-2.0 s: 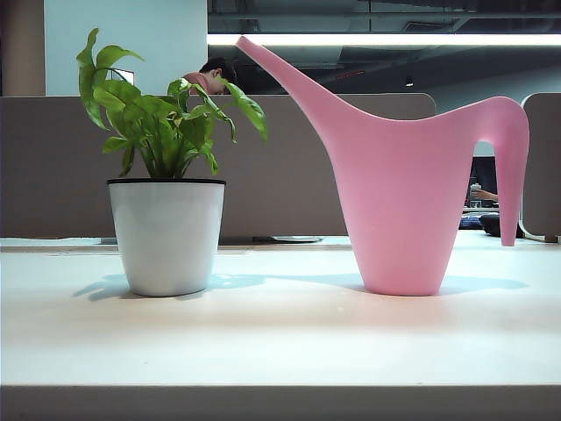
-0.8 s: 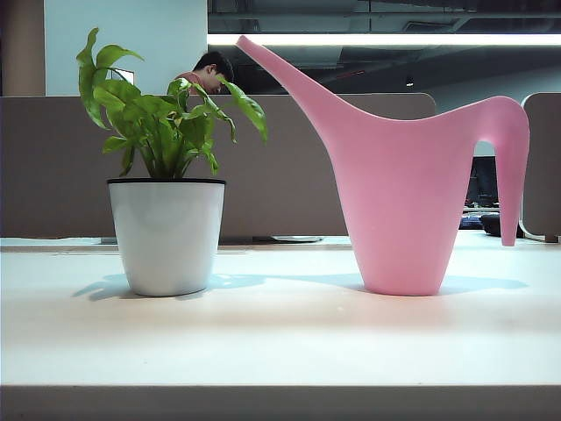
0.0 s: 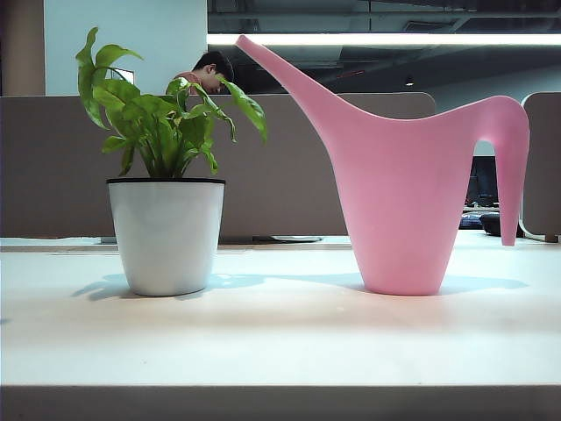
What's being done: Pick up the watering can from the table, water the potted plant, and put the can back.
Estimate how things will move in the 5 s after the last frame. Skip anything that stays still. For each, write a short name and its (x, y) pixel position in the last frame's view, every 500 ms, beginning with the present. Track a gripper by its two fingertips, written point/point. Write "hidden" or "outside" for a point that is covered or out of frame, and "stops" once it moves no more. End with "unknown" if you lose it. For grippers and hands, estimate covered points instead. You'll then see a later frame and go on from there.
robot's right gripper: outside (541, 120)/outside (507, 166)/outside (485, 188)/(540, 186) (487, 193)/(540, 188) (494, 175)/(533, 174) (491, 168)/(512, 169) (493, 167)/(510, 168) (492, 166)/(510, 167) (494, 161)/(512, 162) (495, 171)/(513, 172)

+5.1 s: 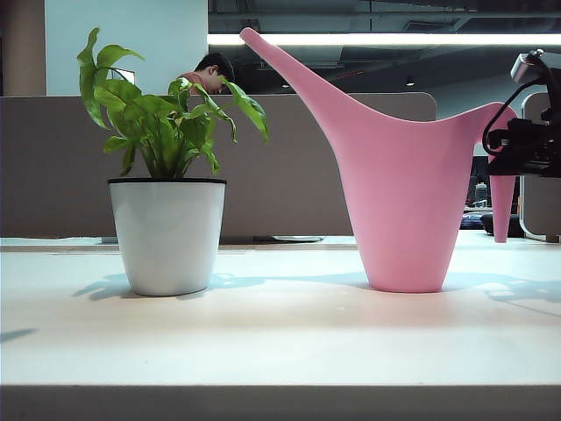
pink watering can: (399, 169) (398, 169) (397, 169) (397, 169) (398, 167) (400, 162) (401, 145) (401, 110) (400, 124) (400, 110) (401, 106)
robot's right gripper: (495, 171)/(513, 172) (490, 196)/(522, 196) (483, 201)/(516, 201) (480, 188)/(512, 188) (486, 182)/(504, 182) (487, 160)/(503, 160) (487, 147)/(504, 147) (494, 92)/(511, 89) (482, 89)/(498, 82) (484, 64)/(500, 55) (468, 51)/(484, 39)

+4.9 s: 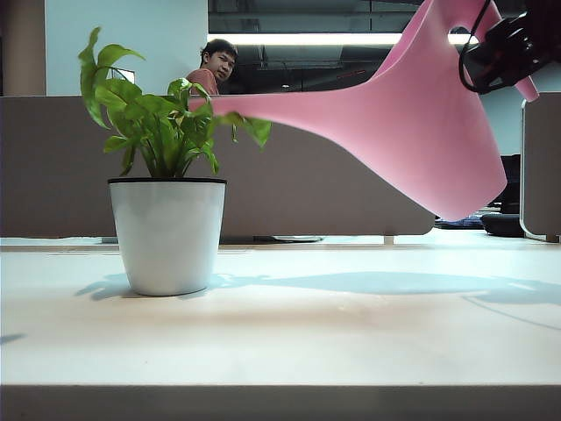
pink watering can: (401, 106) (403, 105) (400, 85) (397, 70) (397, 67) (400, 63) (401, 54) (403, 44) (404, 33) (405, 41) (406, 54)
robot's right gripper: (474, 51)/(490, 39) (469, 45)/(484, 31) (474, 19)/(488, 4) outside outside outside outside outside outside outside (473, 1)/outside

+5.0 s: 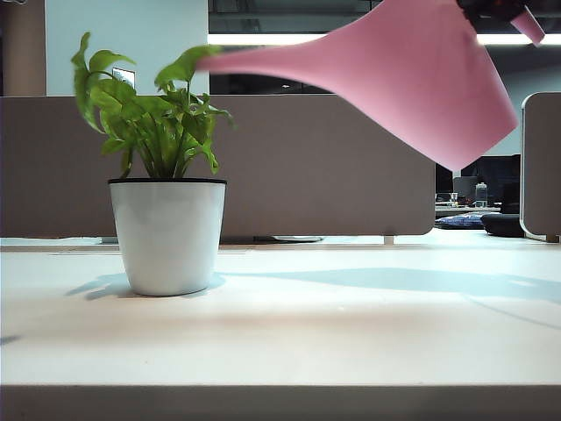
pink watering can: (406, 55) (405, 60) (399, 91) (395, 112) (393, 155) (391, 172) (390, 171) (395, 171) (401, 172) stops
robot's left gripper: (56, 5)/(56, 5) (56, 5)/(56, 5) (56, 5)/(56, 5) (53, 7)/(53, 7) (53, 7)/(53, 7) (52, 16)/(52, 16) stops
robot's right gripper: (476, 4)/outside (488, 27)/(505, 22) (484, 82)/(502, 81) (477, 115)/(493, 117) (473, 153)/(489, 155) (471, 178)/(487, 180) (467, 191)/(486, 193) (471, 181)/(498, 184) (472, 178)/(511, 185) (483, 165)/(537, 172) (525, 113)/outside

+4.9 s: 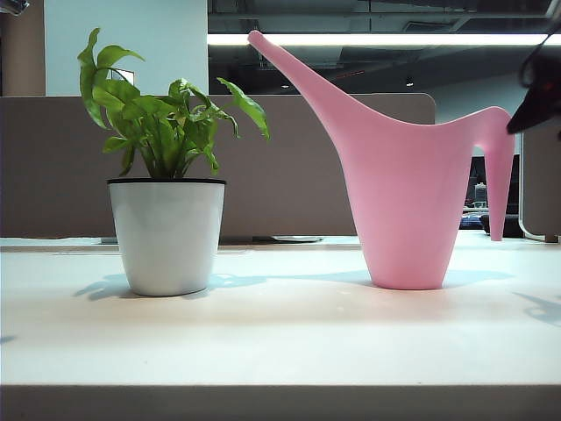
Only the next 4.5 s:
robot's left gripper: (51, 16)/(51, 16) (60, 0)/(60, 0) outside (28, 62)/(28, 62) (9, 134)/(9, 134) outside outside outside outside unknown
robot's right gripper: (513, 130)/outside (551, 4)/outside outside outside outside outside outside outside outside unknown

